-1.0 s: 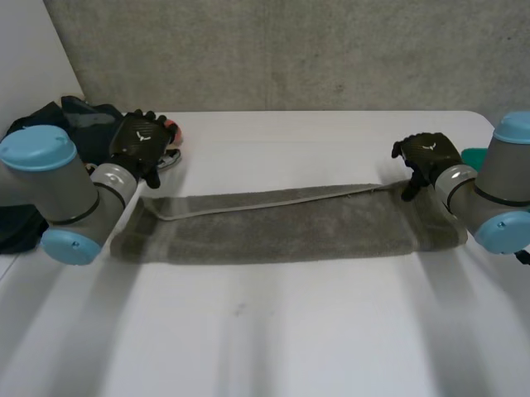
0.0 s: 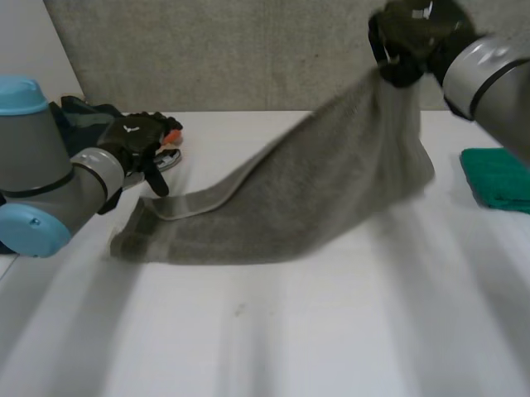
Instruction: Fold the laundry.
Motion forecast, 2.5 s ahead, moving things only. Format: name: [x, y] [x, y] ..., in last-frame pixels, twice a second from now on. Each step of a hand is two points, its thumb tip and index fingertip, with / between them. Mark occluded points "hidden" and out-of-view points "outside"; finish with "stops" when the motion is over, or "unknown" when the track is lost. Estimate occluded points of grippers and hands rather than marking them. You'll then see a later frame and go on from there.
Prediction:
gray towel: [306, 186] [305, 189] [303, 192] [297, 209] [283, 245] [282, 126]
left robot hand: [163, 194]/[181, 128] [170, 210]/[191, 151] [178, 226]/[201, 174] [162, 237]/[184, 197] [111, 240]/[127, 221] outside
right robot hand: [389, 77]/[383, 64] [388, 67]/[380, 54] [386, 57]/[378, 43] [398, 93]/[388, 81] [431, 200]/[416, 189] outside

